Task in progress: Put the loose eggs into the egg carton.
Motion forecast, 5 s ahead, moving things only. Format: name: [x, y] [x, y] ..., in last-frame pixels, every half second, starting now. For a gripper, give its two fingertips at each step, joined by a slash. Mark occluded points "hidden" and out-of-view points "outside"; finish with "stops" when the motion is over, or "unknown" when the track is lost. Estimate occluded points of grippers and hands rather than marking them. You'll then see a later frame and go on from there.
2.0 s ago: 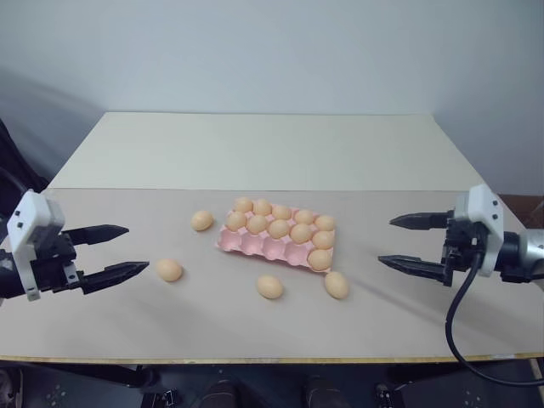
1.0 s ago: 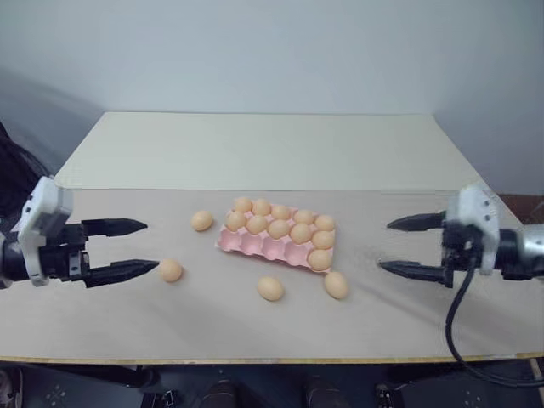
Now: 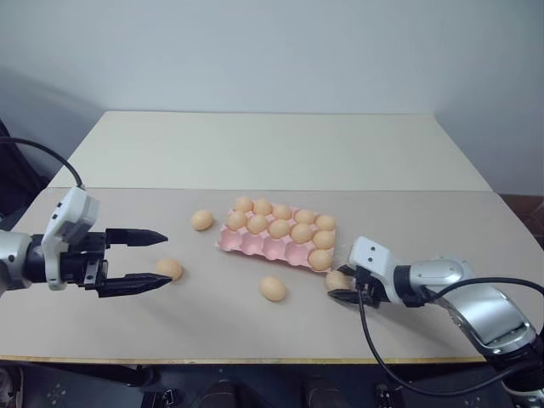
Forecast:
beige egg: [338, 283] [348, 259] [301, 236] [297, 245] [295, 248] stops
beige egg: [273, 289] [269, 289] [271, 288] [271, 289] [270, 288] [268, 288] [270, 288] [266, 281] [257, 264] [264, 243] [270, 243]
left gripper: [168, 239]/[173, 279] [167, 235]/[173, 274] [171, 215]/[178, 252] [169, 218]/[174, 257] [167, 224]/[170, 265] [167, 226]/[168, 269] [170, 228]/[171, 272] [168, 232]/[169, 276] [168, 231]/[170, 275] [168, 228]/[170, 271] [167, 224]/[171, 268]
right gripper: [335, 271]/[327, 293] [347, 249]/[337, 270] [301, 226]/[292, 247] [318, 232]/[312, 259] [341, 233]/[338, 269] [338, 239]/[338, 283] [271, 260]/[267, 301] [261, 264]/[257, 299] [256, 251]/[248, 277] [266, 231]/[255, 252] [283, 219]/[268, 248]

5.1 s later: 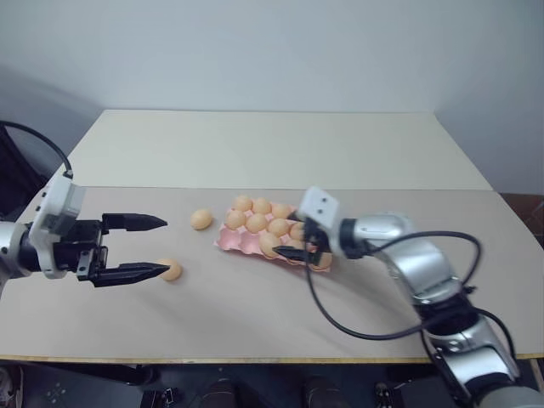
beige egg: [169, 269] [169, 269] [169, 269] [168, 270] [167, 275] [203, 239] [244, 226] [252, 241] stops
left gripper: [167, 224]/[171, 267] [159, 229]/[164, 270] [149, 236]/[158, 275] [179, 252]/[183, 290] [181, 266]/[179, 287] [216, 228]/[218, 249] [256, 217]/[258, 235] [259, 209]/[265, 243] [179, 198]/[190, 229] [147, 221]/[160, 254] [158, 209]/[175, 237]
right gripper: [286, 217]/[271, 248] [331, 221]/[319, 254] [365, 224]/[359, 262] [370, 229]/[366, 269] [373, 232]/[368, 273] [373, 229]/[367, 269] [375, 231]/[366, 270] [375, 228]/[365, 267] [371, 225]/[360, 263] [372, 218]/[362, 255] [373, 216]/[362, 253]

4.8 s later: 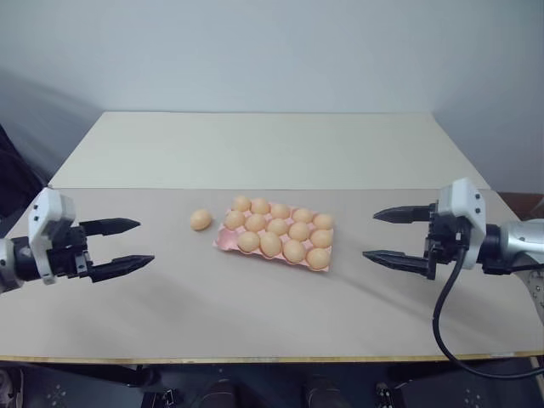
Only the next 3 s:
beige egg: [200, 220] [205, 218] [203, 216] [199, 203] [222, 221] [231, 234] [229, 237]
left gripper: [141, 224]/[155, 257] [180, 196]/[201, 218] [203, 203]/[222, 220] [202, 196]/[216, 209] [228, 212]/[239, 229] [223, 212]/[237, 240] [173, 200]/[190, 228]

